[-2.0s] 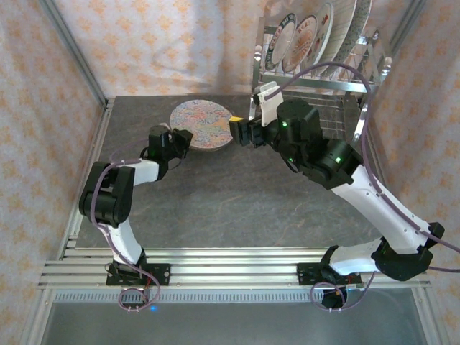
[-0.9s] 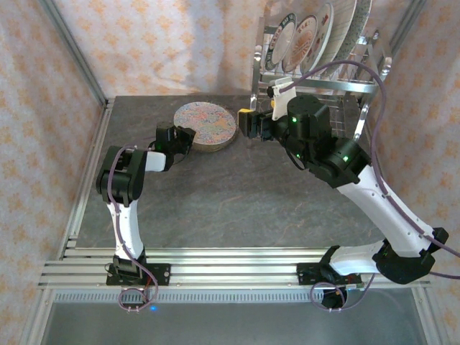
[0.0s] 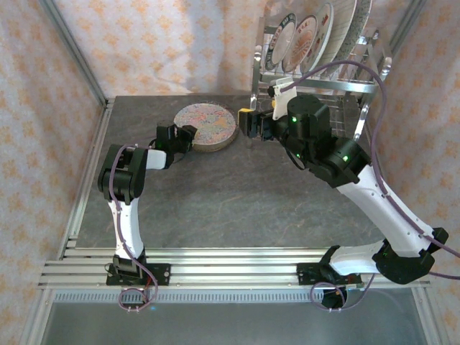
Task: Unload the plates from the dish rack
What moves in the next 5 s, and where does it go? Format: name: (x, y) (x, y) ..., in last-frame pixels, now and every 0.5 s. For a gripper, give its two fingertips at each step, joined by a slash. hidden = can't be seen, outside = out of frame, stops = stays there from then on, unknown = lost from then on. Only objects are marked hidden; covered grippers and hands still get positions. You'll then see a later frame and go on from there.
robot's left gripper: (195, 136)/(196, 130) (194, 139)/(197, 131) (192, 142)/(196, 132) (188, 146)/(194, 136) (187, 148)/(194, 138) (202, 118)/(212, 106) (227, 110)/(242, 102) (232, 98)/(248, 98) (228, 84)/(249, 88) stops
robot's right gripper: (244, 111)/(272, 103) (244, 110)/(273, 103) (245, 110)/(274, 103) (246, 109)/(274, 103) (257, 103)/(288, 99) (352, 67)/(385, 78) (365, 46)/(388, 59) (362, 31)/(380, 40) (356, 34)/(370, 41) (354, 33)/(363, 37) (350, 35)/(355, 37)

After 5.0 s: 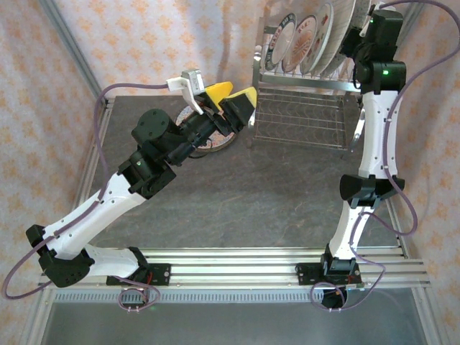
white plate with blue speckles: (346, 31) (350, 31) (357, 28) (364, 26) (377, 30) (386, 52) (375, 80) (357, 103) (343, 116) (336, 118) (327, 124)
robot's left gripper: (230, 83)/(252, 88) (230, 83)/(252, 88) (234, 80)/(254, 84) (240, 77)/(257, 80) (255, 81)/(270, 79) (285, 106)/(298, 96) (307, 139)/(318, 123) (314, 145)/(318, 129) (312, 145)/(314, 134) (306, 137)/(306, 135) (301, 136)/(300, 135)
robot's right gripper: (350, 35)/(355, 37) (355, 35)/(357, 36) (357, 35)/(359, 35) (374, 26)/(376, 27) (393, 30)/(394, 31) (403, 60)/(404, 61) (395, 92)/(396, 93) (374, 116)/(375, 117) (364, 124)/(365, 125) (358, 132)/(358, 133) (352, 125)/(361, 139)

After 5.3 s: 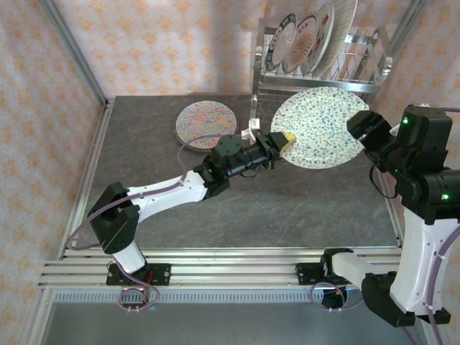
white plate with blue speckles: (321, 128) (308, 122) (282, 133) (250, 139) (212, 130) (203, 125) stops
robot's left gripper: (293, 138)/(293, 137) (281, 131)/(281, 131) (269, 140)/(270, 139) (228, 146)/(228, 145) (190, 138)/(190, 137) (189, 138)/(189, 137) (191, 127)/(191, 126) (190, 128)/(190, 127) (191, 129)/(191, 129) (191, 129)/(191, 128) (190, 133)/(193, 126)
robot's right gripper: (355, 121)/(372, 140) (343, 119)/(365, 131) (338, 122)/(362, 128) (301, 127)/(325, 126) (256, 136)/(280, 125) (240, 122)/(270, 110) (237, 118)/(267, 108) (238, 117)/(267, 107) stops

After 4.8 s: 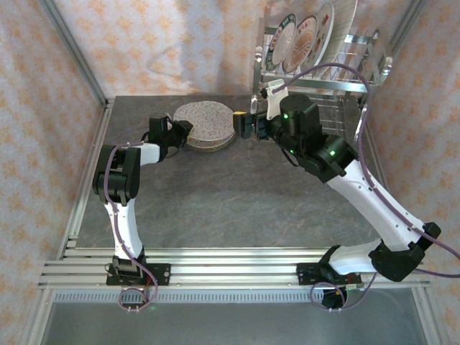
robot's left gripper: (191, 129)/(192, 126) (188, 137)/(193, 128) (184, 140)/(190, 131) (180, 141)/(187, 132) (177, 142)/(187, 130) (189, 113)/(203, 100) (207, 97)/(225, 86) (216, 95)/(233, 89) (215, 89)/(231, 82) (215, 87)/(231, 81) (216, 85)/(231, 79)
robot's right gripper: (238, 114)/(268, 105) (238, 114)/(268, 105) (238, 114)/(268, 105) (238, 114)/(268, 105) (251, 99)/(285, 94) (343, 45)/(375, 58) (340, 34)/(363, 44) (341, 29)/(358, 36) (341, 31)/(349, 34) (346, 30)/(348, 31) (345, 27)/(346, 27)

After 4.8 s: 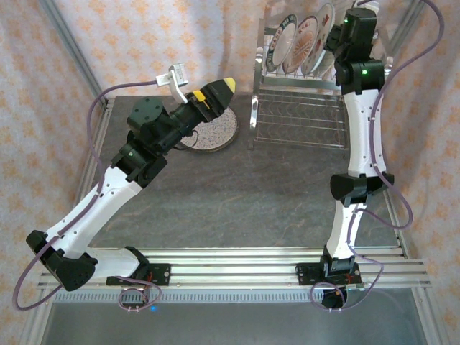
cream plate with grid lines: (336, 31) (340, 25) (346, 23) (360, 39) (375, 54) (361, 79) (351, 93) (347, 94) (343, 98) (326, 104) (300, 118)
robot's left gripper: (216, 87)/(231, 80) (220, 83)/(234, 75) (236, 78)/(246, 69) (270, 94)/(279, 82) (302, 116)/(309, 102) (315, 124)/(319, 111) (318, 121)/(319, 112) (316, 119)/(317, 114) (313, 118)/(313, 116) (297, 118)/(297, 117) (274, 125)/(275, 124)
robot's right gripper: (345, 30)/(346, 31) (350, 22)/(351, 23) (370, 11)/(372, 12) (393, 28)/(394, 29) (397, 61)/(399, 62) (383, 85)/(384, 86) (375, 98)/(376, 100) (370, 100)/(371, 102) (369, 104)/(374, 108) (359, 97)/(385, 112) (338, 106)/(368, 112)

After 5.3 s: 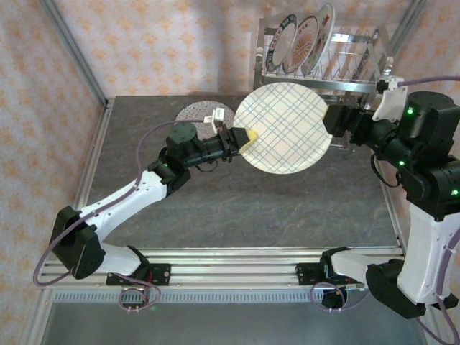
cream plate with grid lines: (283, 128) (240, 130) (205, 130) (198, 131) (199, 129) (203, 125) (205, 122) (205, 121) (205, 123) stops
robot's left gripper: (255, 135)/(255, 134) (218, 140)/(219, 139) (184, 142)/(184, 141) (182, 144)/(182, 143) (188, 132)/(189, 131) (192, 130)/(192, 129) (193, 130)/(193, 129) (191, 127)/(193, 124) (190, 132)/(194, 122) (189, 136)/(196, 126) (188, 140)/(195, 128)
robot's right gripper: (329, 109)/(358, 112) (283, 119)/(310, 113) (244, 129)/(271, 113) (237, 115)/(266, 100) (237, 110)/(267, 98) (238, 107)/(268, 96) stops

